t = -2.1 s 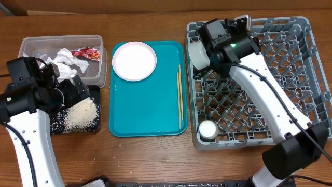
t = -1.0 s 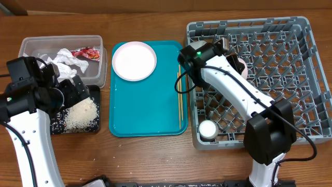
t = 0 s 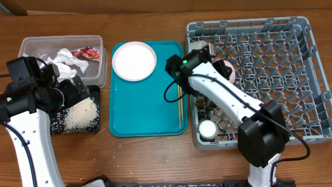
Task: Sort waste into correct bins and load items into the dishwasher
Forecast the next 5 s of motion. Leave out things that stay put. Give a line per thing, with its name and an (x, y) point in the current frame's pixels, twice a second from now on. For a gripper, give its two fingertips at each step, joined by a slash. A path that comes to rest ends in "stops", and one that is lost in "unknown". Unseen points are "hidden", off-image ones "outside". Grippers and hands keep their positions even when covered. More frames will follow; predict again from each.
pink bowl: (223, 73) (226, 70) (227, 70) (219, 75) (214, 82) (209, 89) (205, 95) stops
pink plate: (134, 61) (134, 61) (134, 61) (134, 61) (134, 61) (134, 61) (134, 61) (134, 61) (134, 69) (145, 74) (192, 48)
robot's right gripper: (232, 71)/(232, 71) (235, 71)/(237, 70) (237, 64)/(237, 64) (223, 71)/(224, 70) (205, 86)/(214, 76) (191, 63)/(210, 54) (154, 40)/(176, 42) (152, 69)/(161, 70) (155, 74)/(157, 74) (167, 77)/(167, 77) (224, 36)/(224, 36)

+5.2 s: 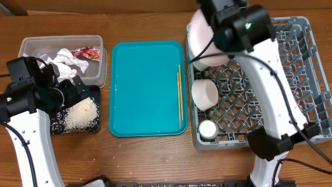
pink plate: (210, 37) (244, 43) (238, 54) (234, 58) stops
robot's right gripper: (245, 32)/(245, 32) (271, 37)/(272, 37) (267, 49)/(267, 49) (247, 52)/(258, 50) (239, 53)/(257, 50) (238, 48)/(274, 50) (236, 57)/(272, 59) (252, 68)/(292, 72) (259, 82)/(299, 84) (254, 80)/(293, 83) (256, 70)/(295, 73)

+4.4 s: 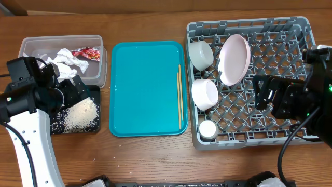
robot's right gripper: (254, 80)/(293, 83) (254, 68)/(293, 71) (254, 73)/(292, 76) (226, 53)/(259, 55) (193, 35)/(218, 37) (155, 64)/(182, 58) (158, 79)/(175, 74) (164, 87)/(180, 83) (167, 90)/(183, 86) (167, 96)/(180, 92) (171, 98)/(173, 97)

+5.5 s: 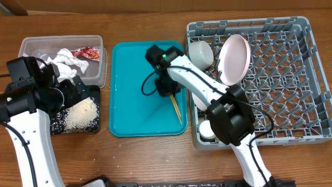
wooden chopstick: (171, 98) (190, 84) (208, 71) (221, 71) (224, 82) stops
wooden chopstick: (170, 91) (190, 78) (210, 64) (222, 64) (223, 76) stops
robot's right gripper: (170, 92)/(172, 91) (169, 85)/(171, 84) (193, 52)/(195, 52) (226, 63)/(228, 64) (220, 64)/(239, 64) (218, 56)/(250, 56) (242, 63)/(280, 58) (259, 71)/(295, 69) (238, 102)/(265, 98) (233, 108)/(260, 102) (233, 108)/(260, 102)

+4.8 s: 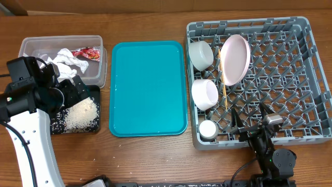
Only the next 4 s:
robot's left gripper: (64, 104)/(88, 89) (64, 104)/(88, 89) (66, 90)/(95, 82) (95, 88)/(125, 97) (101, 107)/(128, 113) stops

